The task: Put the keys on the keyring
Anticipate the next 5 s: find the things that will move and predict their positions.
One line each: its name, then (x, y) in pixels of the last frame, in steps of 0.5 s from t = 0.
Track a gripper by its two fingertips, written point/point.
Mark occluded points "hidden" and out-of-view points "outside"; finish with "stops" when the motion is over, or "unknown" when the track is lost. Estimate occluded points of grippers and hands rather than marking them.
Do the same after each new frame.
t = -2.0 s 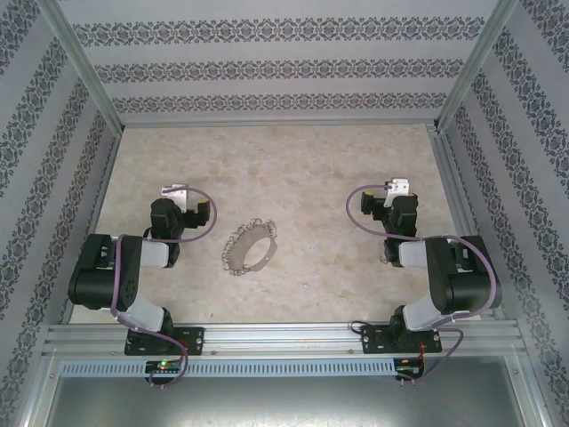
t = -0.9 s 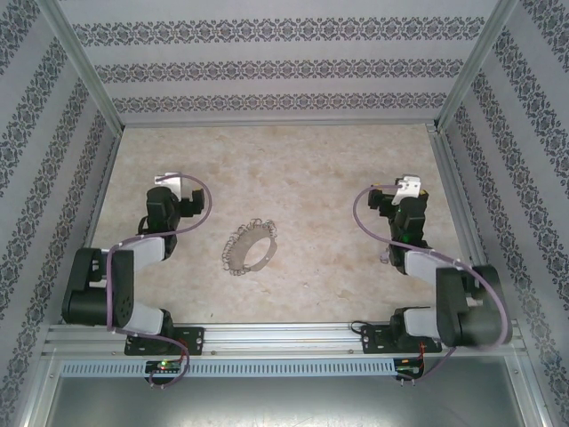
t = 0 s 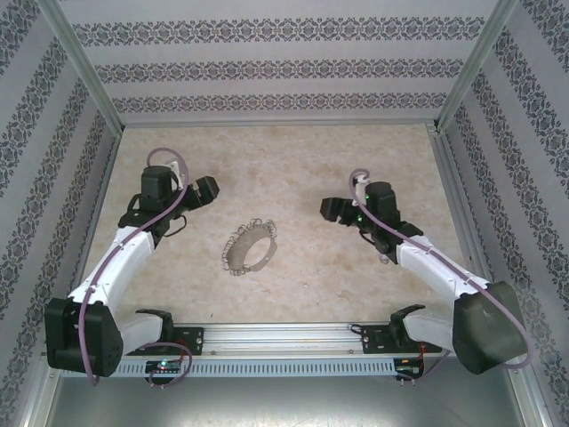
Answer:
robot's left gripper: (190, 194)/(214, 185) (233, 214)/(258, 219) (261, 216)/(278, 230) (274, 228)/(282, 239) (275, 229)/(283, 241) (275, 232)/(282, 244) (274, 233)/(281, 245) (273, 235)/(280, 245) (274, 231)/(280, 241) stops
robot's right gripper: (324, 202)/(344, 204) (310, 225)/(336, 227) (325, 222)/(353, 226) (325, 223)/(352, 229) stops

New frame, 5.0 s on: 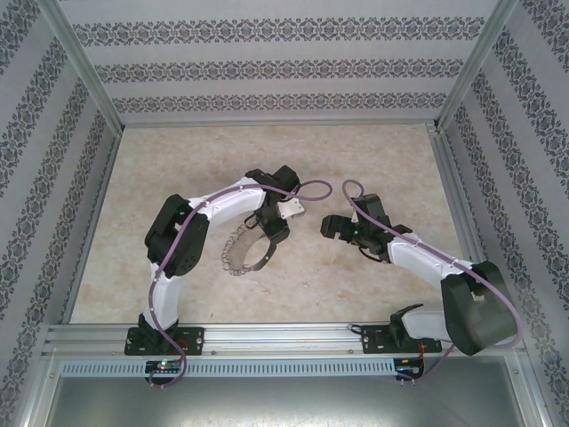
large metal keyring plate with small rings: (250, 246) (250, 246) (250, 246) (252, 246) (263, 226) (273, 209) (281, 193) (286, 188) (289, 191) (293, 193) (289, 196)
robot's left gripper: (271, 229)/(278, 239) (271, 231)/(278, 240) (271, 234)/(276, 240) (274, 232)/(274, 233) (272, 201)/(272, 201) (291, 187)/(291, 187) (286, 167)/(287, 167) (293, 169)/(293, 169) (292, 171)/(292, 171) stops
robot's right gripper: (326, 226)/(353, 232) (326, 226)/(353, 233) (326, 227)/(353, 233) (324, 218)/(350, 224) (318, 190)/(342, 196) (319, 185)/(338, 190) (314, 172)/(320, 173) (303, 168)/(305, 167) (307, 174)/(309, 173) (296, 177)/(296, 176) (297, 164)/(298, 163)

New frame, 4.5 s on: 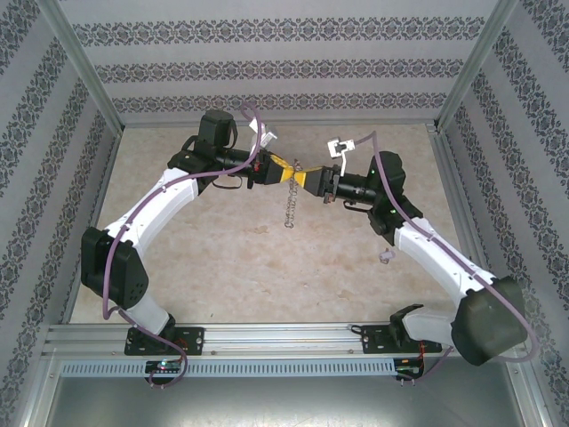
large metal keyring plate with small rings: (293, 193) (289, 196) (285, 199) (291, 195) (289, 201) (289, 203) (291, 203) (294, 204) (294, 211) stops
robot's left gripper: (292, 173)/(292, 173) (291, 176)/(291, 176) (291, 176)/(291, 176) (291, 176)/(291, 176) (291, 178)/(291, 178) (291, 176)/(291, 176) (294, 181)/(294, 181) (295, 182)/(295, 182) (296, 185)/(296, 187) (296, 194)/(297, 196) (297, 194)/(298, 196)
robot's right gripper: (296, 176)/(296, 176) (297, 164)/(298, 163) (296, 171)/(298, 168) (304, 177)/(306, 173) (295, 180)/(297, 177) (294, 176)/(295, 175) (294, 175)/(295, 174) (295, 176)/(295, 175) (296, 179)/(296, 179) (296, 189)/(296, 188) (297, 188)/(297, 188)

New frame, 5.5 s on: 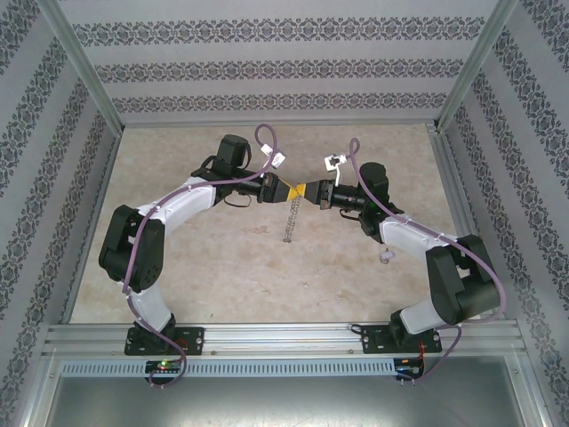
robot's left gripper: (296, 194)/(297, 195) (296, 194)/(296, 194) (295, 193)/(296, 193) (295, 192)/(295, 192) (296, 191)/(296, 191) (295, 191)/(296, 191) (296, 186)/(297, 189) (295, 186)/(296, 189) (287, 189)/(289, 193) (276, 180)/(280, 178) (281, 178)/(283, 176)

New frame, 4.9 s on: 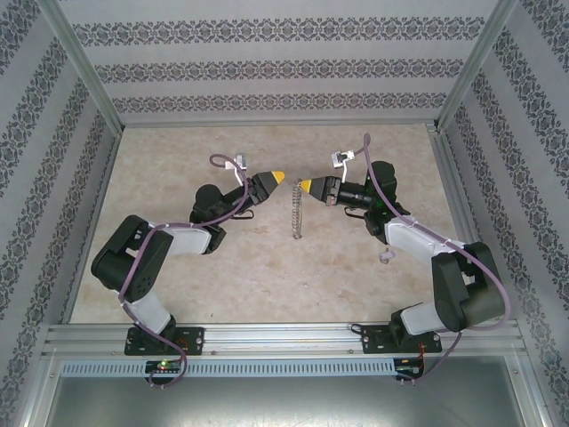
large metal keyring plate with small rings: (297, 209) (297, 202) (298, 200) (299, 199) (299, 199) (299, 201) (308, 200) (306, 201) stops
robot's left gripper: (282, 176)/(283, 174) (288, 185)/(290, 183) (293, 186)/(294, 184) (294, 184)/(295, 183) (295, 182)/(296, 182) (296, 182)/(296, 182) (307, 177)/(307, 177) stops
robot's right gripper: (302, 184)/(302, 184) (302, 177)/(302, 177) (301, 175)/(302, 175) (301, 175)/(301, 175) (301, 174)/(301, 175) (301, 174)/(302, 175) (317, 172)/(320, 176) (326, 169)/(327, 169) (313, 178)/(314, 177) (309, 180)/(310, 178) (307, 178)/(307, 178)

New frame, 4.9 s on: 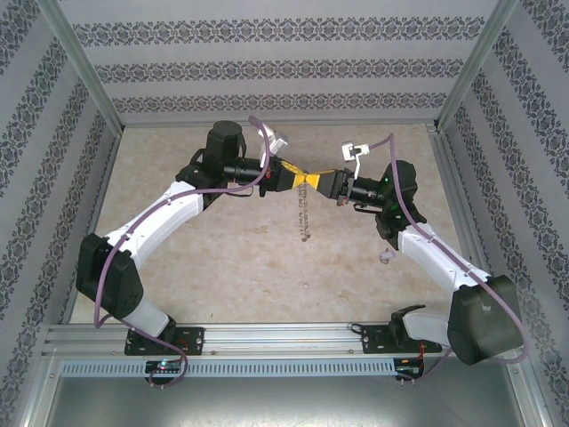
large metal keyring plate with small rings: (303, 206) (300, 195) (307, 182) (309, 173) (303, 168) (302, 168) (300, 168) (301, 171) (303, 180) (303, 194) (302, 202)
robot's left gripper: (304, 178)/(304, 178) (281, 153)/(288, 159) (287, 138)/(289, 140) (298, 137)/(298, 138) (302, 137)/(301, 138) (304, 137)/(303, 138) (303, 135)/(303, 136) (303, 136)/(302, 136) (306, 150)/(306, 150) (303, 165)/(303, 165) (302, 175)/(303, 175)
robot's right gripper: (307, 178)/(307, 178) (312, 172)/(312, 172) (317, 154)/(317, 154) (317, 140)/(317, 139) (312, 139)/(313, 139) (310, 139)/(310, 139) (310, 139)/(310, 139) (310, 138)/(310, 138) (328, 140)/(331, 138) (324, 163)/(326, 160) (310, 174)/(311, 171)

